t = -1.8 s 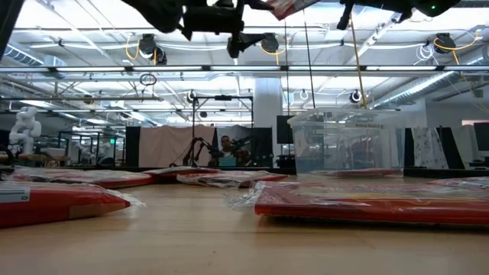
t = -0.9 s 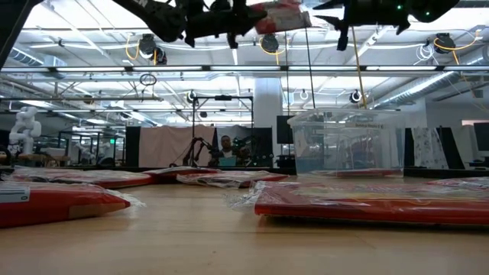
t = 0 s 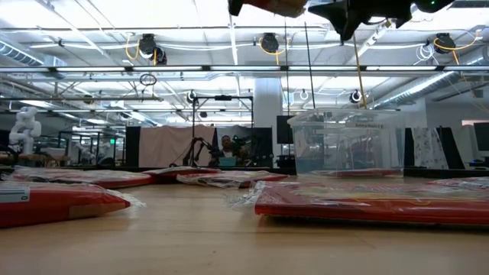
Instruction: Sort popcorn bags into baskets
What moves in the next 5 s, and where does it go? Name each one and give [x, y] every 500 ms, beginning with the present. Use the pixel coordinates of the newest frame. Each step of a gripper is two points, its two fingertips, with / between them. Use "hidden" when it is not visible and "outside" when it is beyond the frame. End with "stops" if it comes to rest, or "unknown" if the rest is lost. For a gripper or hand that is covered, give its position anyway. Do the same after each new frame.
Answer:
red popcorn bag: [275, 2] [262, 20] [263, 37] [263, 47] [265, 46] [269, 45] hidden hidden hidden hidden [288, 32]
robot's left gripper: outside [256, 9]/[257, 10] [251, 33]/[251, 34] [261, 36]/[262, 38] [264, 33]/[266, 38] [244, 10]/[258, 3] [233, 12]/[238, 1] [228, 9]/outside outside [246, 10]/outside [263, 35]/[267, 9]
robot's right gripper: outside/[309, 10] [309, 3]/[309, 20] [300, 28]/[302, 46] [275, 42]/[277, 61] [274, 55]/[274, 56] [290, 48]/[290, 49] [300, 27]/[300, 28] outside outside [280, 11]/[279, 13] [280, 25]/[280, 27]

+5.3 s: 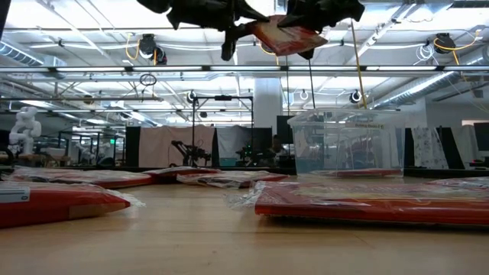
red popcorn bag: [287, 34] [276, 31] [275, 2] [276, 2] [287, 19] [312, 53] [341, 92] [354, 120] [357, 147] [354, 167] [354, 167]
robot's left gripper: [267, 27]/[268, 19] [256, 21]/[256, 20] outside outside [256, 23]/[261, 10] [243, 55]/[252, 36] [247, 49]/[253, 37] [249, 47]/[255, 34] [250, 47]/[256, 33] [250, 46]/[255, 34] [239, 63]/[245, 51]
robot's right gripper: [280, 30]/[280, 31] [292, 26]/[295, 39] [298, 12]/[302, 26] outside/[293, 6] [300, 7]/[300, 8] [328, 47]/[328, 47] [354, 76]/[354, 76] [359, 107]/[360, 108] [365, 113]/[370, 116] [368, 99]/[378, 103] [369, 101]/[379, 103]

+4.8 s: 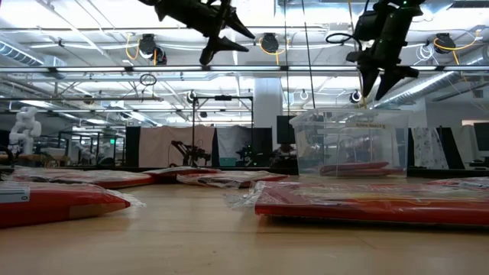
robot's left gripper: [248, 50]/[253, 38] [229, 72]/[237, 61] [229, 72]/[237, 61] [222, 72]/[230, 61] [217, 75]/[224, 64] [216, 76]/[223, 66] [196, 98]/[202, 91] [150, 139]/[165, 128] [177, 128]/[188, 125] [189, 138]/[201, 141] [187, 158]/[195, 165]
robot's right gripper: [366, 97]/[377, 100] [370, 104]/[381, 105] [364, 108]/[376, 107] [373, 113]/[380, 111] [378, 122]/[381, 121] [377, 117]/[381, 117] [335, 74]/[338, 76] [323, 58]/[326, 61] [325, 41]/[327, 44] [348, 42]/[349, 46] [350, 43]/[351, 47]

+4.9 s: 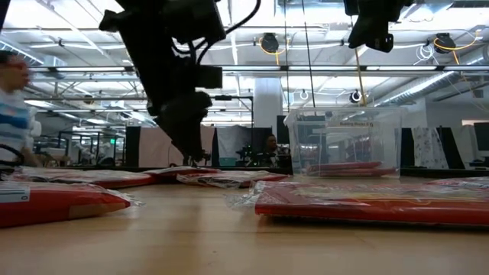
red popcorn bag: [180, 173] [170, 174] [183, 150] [196, 119] [199, 85] [225, 44] [222, 11] [226, 2] [227, 2] [212, 1] hidden
red popcorn bag: [231, 179] [241, 178] [247, 180] stops
robot's left gripper: [188, 152]/[197, 159] [186, 179]/[186, 179] [195, 120]/[195, 120] [192, 75]/[192, 75] [213, 41]/[213, 41] [229, 4]/[229, 4] outside outside outside outside outside
robot's right gripper: [350, 43]/[351, 47] [351, 43]/[351, 47] [348, 42]/[349, 46] [329, 34]/[329, 42] [288, 38]/[292, 54] [256, 22]/[259, 46] [241, 19]/[239, 49] [253, 24]/[249, 52] outside/[242, 29] outside/[220, 18] outside

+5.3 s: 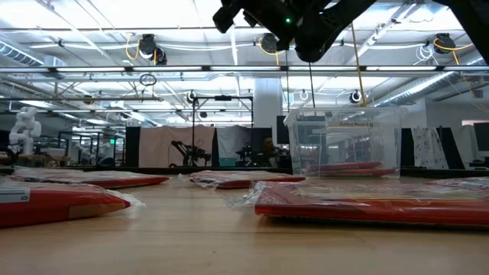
red popcorn bag: hidden hidden hidden [296, 18] [309, 31] [325, 52] [332, 74] [335, 99] [336, 119] [336, 124] [329, 139]
robot's left gripper: outside outside outside [190, 35]/[194, 25] [195, 43]/[199, 33] [197, 40]/[201, 31] [197, 39]/[202, 30] stops
robot's right gripper: outside outside outside/[236, 0] [280, 10]/[280, 12] [308, 30]/[309, 31] [324, 49]/[325, 51] [333, 74]/[334, 75] [334, 99]/[335, 101] [336, 116]/[338, 118] [337, 117]/[340, 120] [335, 116]/[342, 123]

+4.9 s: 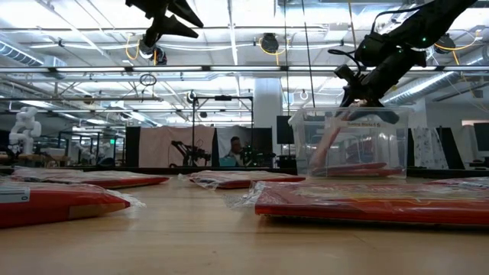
red popcorn bag: [330, 139] [327, 141] [343, 156] [350, 162] stops
red popcorn bag: [247, 180] [247, 180] [247, 180] [247, 180] [247, 180] [247, 180] [247, 180] [251, 181] [257, 181] [259, 179] [266, 173]
robot's left gripper: [199, 36]/[203, 27] [199, 36]/[203, 26] [199, 35]/[203, 25] [186, 55]/[191, 48] [179, 97]/[183, 90] [236, 124]/[242, 117] [238, 150]/[244, 146] [249, 174]/[254, 171] [260, 161]/[263, 158] [209, 166]/[208, 165] [219, 181]/[219, 180]
robot's right gripper: [336, 116]/[342, 122] [335, 111]/[342, 118] [342, 95]/[348, 102] [332, 69]/[337, 78] [318, 49]/[322, 59] [310, 49]/[316, 62] [302, 111]/[313, 122] [305, 151]/[323, 163] [306, 157]/[323, 169] [311, 169]/[330, 184] [304, 161]/[329, 184]

